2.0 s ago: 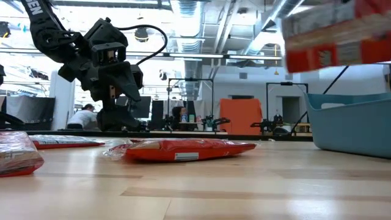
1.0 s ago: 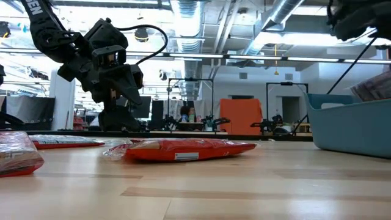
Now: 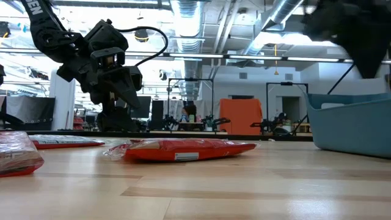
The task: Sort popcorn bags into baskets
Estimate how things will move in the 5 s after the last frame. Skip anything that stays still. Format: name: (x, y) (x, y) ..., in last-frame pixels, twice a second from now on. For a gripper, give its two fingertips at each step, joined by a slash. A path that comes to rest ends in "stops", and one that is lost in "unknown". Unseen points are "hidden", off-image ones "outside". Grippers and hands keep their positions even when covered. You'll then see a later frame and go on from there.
red popcorn bag: (170, 142) (170, 142) (170, 142) (169, 140) (168, 137) (178, 129) (239, 134) (264, 145) (270, 145) stops
robot's left gripper: (138, 128)/(140, 106) (137, 131)/(140, 110) (139, 140)/(143, 123) (142, 149)/(145, 131) (142, 149)/(146, 131) (139, 143)/(141, 120) (147, 134)/(148, 108) (151, 132)/(152, 108) (151, 136)/(153, 113) stops
robot's right gripper: (360, 80)/(371, 80) (218, 90)/(232, 99) (178, 131)/(200, 145) (181, 131)/(201, 144) (187, 135)/(195, 140) (193, 115)/(194, 115) (234, 75)/(235, 75) (233, 105)/(243, 109) (256, 154)/(269, 149) (256, 137)/(261, 130) (257, 141)/(262, 133)

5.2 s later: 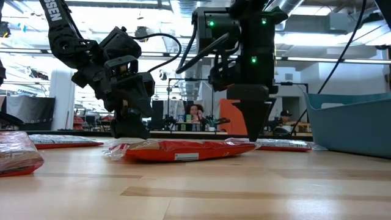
red popcorn bag: (271, 145) (271, 145) (273, 145) (268, 141) (315, 78) (353, 33) (354, 59) (355, 85) (356, 97) (356, 103) (356, 103)
robot's left gripper: (151, 137)/(153, 115) (151, 137)/(153, 115) (151, 137)/(153, 116) (151, 137)/(154, 116) (147, 141)/(150, 121) (147, 141)/(150, 121) (148, 141)/(151, 122) (147, 141)/(151, 122) (147, 141)/(150, 121) (145, 140)/(147, 118) (142, 145)/(143, 125)
robot's right gripper: (255, 141)/(260, 132) (254, 140)/(259, 132) (267, 148)/(270, 140) (263, 139)/(263, 139) (255, 50)/(256, 50) (353, 7)/(353, 7) (377, 50)/(377, 50) (359, 77)/(361, 76) (342, 89)/(354, 84) (225, 50)/(230, 64) (222, 130)/(211, 127)

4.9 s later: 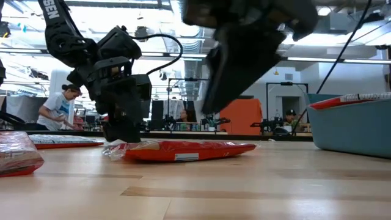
red popcorn bag: (181, 150) (178, 151) (178, 147) (205, 120) (270, 79) (348, 54) (353, 75) (358, 95) (355, 97) stops
robot's left gripper: (142, 144)/(143, 122) (144, 147)/(144, 129) (143, 147)/(144, 129) (143, 147)/(144, 128) (145, 145)/(147, 127) (147, 145)/(149, 128) stops
robot's right gripper: (216, 113)/(207, 114) (221, 170)/(207, 153) (209, 163)/(207, 157) (221, 121)/(220, 121) (277, 51)/(278, 51) (358, 36)/(358, 36) (378, 73)/(379, 73) (383, 93)/(389, 89) (366, 97)/(375, 91) (326, 95)/(332, 91) (314, 78)/(314, 78)

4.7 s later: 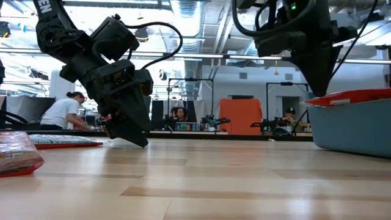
red popcorn bag: (354, 98) (354, 98) (354, 99) (355, 100) (357, 101) (360, 103) (360, 106) stops
red popcorn bag: (59, 142) (59, 142) (59, 142) (59, 142) (59, 142) (59, 142) (59, 142) (54, 142) (34, 140) (28, 140) (53, 142)
robot's left gripper: (148, 145)/(150, 129) (148, 145)/(150, 129) (149, 145)/(152, 130) (149, 145)/(152, 131) (149, 145)/(152, 131) (149, 145)/(152, 132) (149, 145)/(153, 132) (111, 157)/(108, 140) (77, 119)/(73, 116) (35, 125)/(36, 130) (58, 140)/(58, 140)
robot's right gripper: (320, 97)/(321, 96) (312, 53)/(312, 53) (298, 75)/(298, 75) (334, 94)/(335, 94) (311, 90)/(312, 90) (334, 106)/(334, 106) (337, 101)/(338, 100) (309, 83)/(313, 82) (300, 80)/(304, 80) (295, 78)/(299, 78) (295, 78)/(299, 78)

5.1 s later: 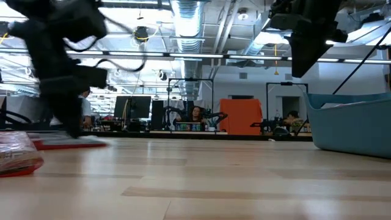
red popcorn bag: (59, 142) (80, 143) (101, 143) (133, 143) (169, 144) (173, 144) (186, 144) (191, 143) (193, 134) (195, 124) (243, 75)
robot's left gripper: (84, 139)/(84, 139) (154, 104)/(154, 104) (75, 131)/(74, 132) (105, 138)/(105, 135) (131, 146)/(131, 141) (152, 122)/(152, 121) (155, 159)/(155, 159) (157, 163)/(157, 163) (157, 158)/(157, 158) (160, 95)/(160, 95) (155, 94)/(155, 94)
robot's right gripper: (294, 78)/(298, 78) (288, 75)/(292, 76) (283, 72)/(287, 73) (243, 60)/(246, 63) (210, 123)/(210, 113) (202, 146)/(197, 126) (202, 147)/(196, 128) (206, 151)/(201, 133) (206, 146)/(206, 145) (212, 122)/(212, 122) (255, 47)/(255, 47)

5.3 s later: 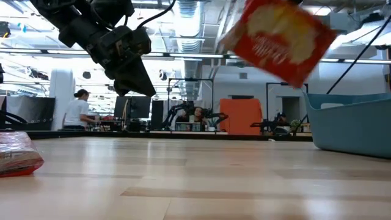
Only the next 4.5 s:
red popcorn bag: (279, 38) (351, 26) (357, 43) (362, 61) (364, 79) (354, 96) (352, 97) stops
robot's left gripper: (155, 94)/(155, 94) (156, 94)/(156, 94) (156, 94)/(156, 94) (156, 94)/(156, 94) (156, 94)/(156, 94) (156, 94)/(156, 94) (156, 96)/(156, 95) (155, 97)/(155, 97) (154, 98)/(154, 97) (163, 91)/(163, 90)
robot's right gripper: (290, 8)/(290, 8) outside outside outside outside (368, 35)/(370, 39) (355, 68)/(355, 78) (364, 103)/(358, 99) (360, 92)/(358, 87) (344, 87)/(345, 84)

